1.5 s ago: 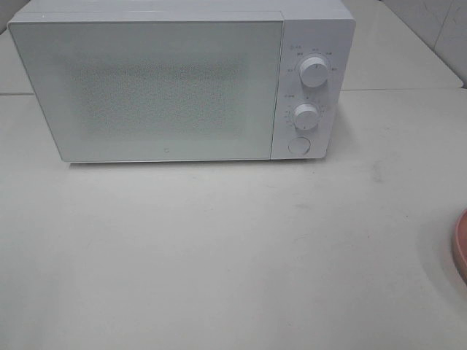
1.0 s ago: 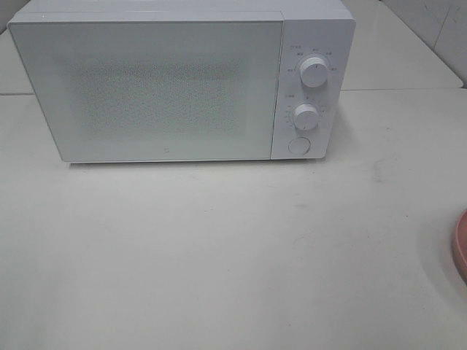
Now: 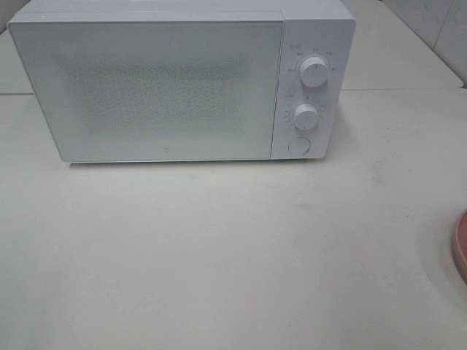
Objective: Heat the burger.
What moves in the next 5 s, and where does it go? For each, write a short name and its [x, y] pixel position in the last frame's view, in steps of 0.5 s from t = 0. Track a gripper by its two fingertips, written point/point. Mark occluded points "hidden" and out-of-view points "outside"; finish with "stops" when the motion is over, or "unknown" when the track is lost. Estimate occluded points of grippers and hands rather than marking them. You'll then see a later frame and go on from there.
black robot gripper: outside outside outside [426, 81]/[431, 79] [379, 87]/[384, 85] [356, 112]/[361, 111] [335, 142]/[340, 142] [329, 150]/[334, 150] [339, 144]/[342, 148] [343, 160]/[344, 165] [333, 166]/[334, 171]

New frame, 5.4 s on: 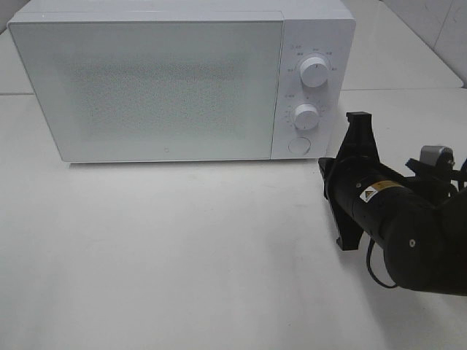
white microwave door: [155, 90] [155, 90] [155, 90] [155, 90] [155, 90] [155, 95] [118, 142] [89, 168] [83, 172] stops
black robot gripper: [321, 160]/[322, 165] [307, 146]/[308, 151] [302, 144]/[302, 149] [299, 143]/[299, 148] [297, 142]/[297, 147] [296, 141]/[296, 145] [297, 141]/[297, 145] [298, 141]/[298, 145] [304, 141]/[304, 146] [309, 157]/[310, 162] [305, 196]/[307, 200]

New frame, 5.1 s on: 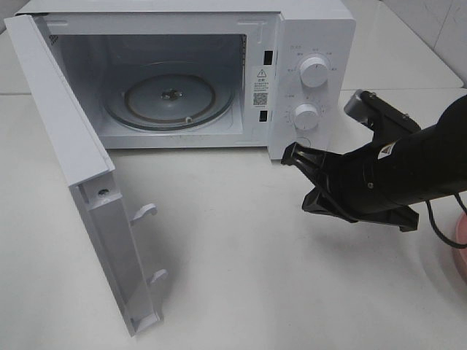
black robot gripper: [304, 204]/[306, 209] [360, 254]/[366, 257] [440, 236]/[449, 235] [445, 239]/[456, 235] [451, 242]/[463, 235] [451, 258]/[466, 241] [438, 270]/[466, 248] [428, 278]/[466, 254] [432, 280]/[466, 258] [452, 278]/[466, 266] [461, 278]/[466, 269]

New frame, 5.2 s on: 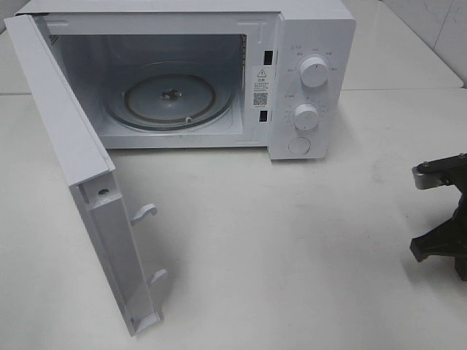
pink plate: hidden hidden hidden hidden [463, 200] [447, 205] [411, 208] [368, 207] [325, 207] [297, 193] [280, 173]
burger: hidden hidden hidden hidden hidden [449, 168] [418, 167] [365, 167] [312, 166] [277, 155] [255, 139]
black robot gripper: [463, 278]/[466, 269] [466, 262]/[466, 254] [466, 249]/[466, 241] [466, 235]/[466, 227] [464, 226]/[466, 216] [451, 223]/[456, 209] [422, 218]/[426, 202] [386, 208]/[388, 192] [351, 199]/[351, 183] [325, 179]/[324, 163] [309, 153]/[308, 139]

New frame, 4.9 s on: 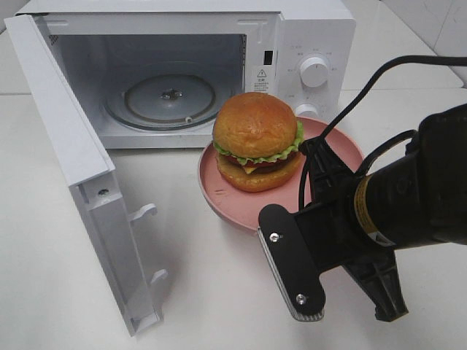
pink plate: [282, 176] [271, 162] [250, 182] [228, 155] [205, 139] [190, 131] [174, 124] [161, 116] [156, 107] [159, 97] [165, 96]
burger: [258, 141] [247, 130] [222, 154] [204, 125] [188, 107] [175, 100] [161, 93] [149, 85] [143, 76] [146, 69] [150, 70]
black robot gripper: [309, 157]/[308, 143] [308, 139]/[308, 125] [296, 153]/[296, 139] [273, 119]/[273, 106] [251, 96]/[251, 83] [232, 89]/[232, 77] [213, 83]/[213, 72] [196, 76]/[196, 65] [185, 68]/[185, 57] [182, 61]/[182, 50] [185, 63]/[185, 52]

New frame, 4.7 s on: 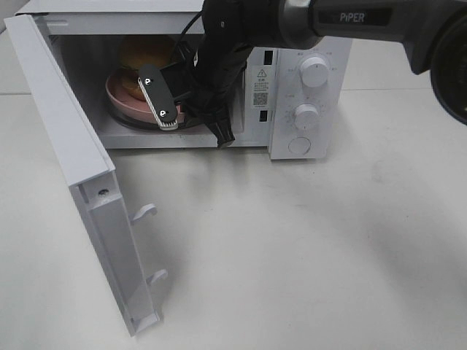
black robot gripper: [183, 58]/[183, 48] [186, 66]/[186, 55] [190, 83]/[187, 54] [193, 99]/[188, 53] [205, 131]/[201, 54] [228, 166]/[237, 53] [252, 172]/[281, 53] [292, 183]/[333, 74] [359, 212]/[408, 109] [434, 263]/[466, 157] outside

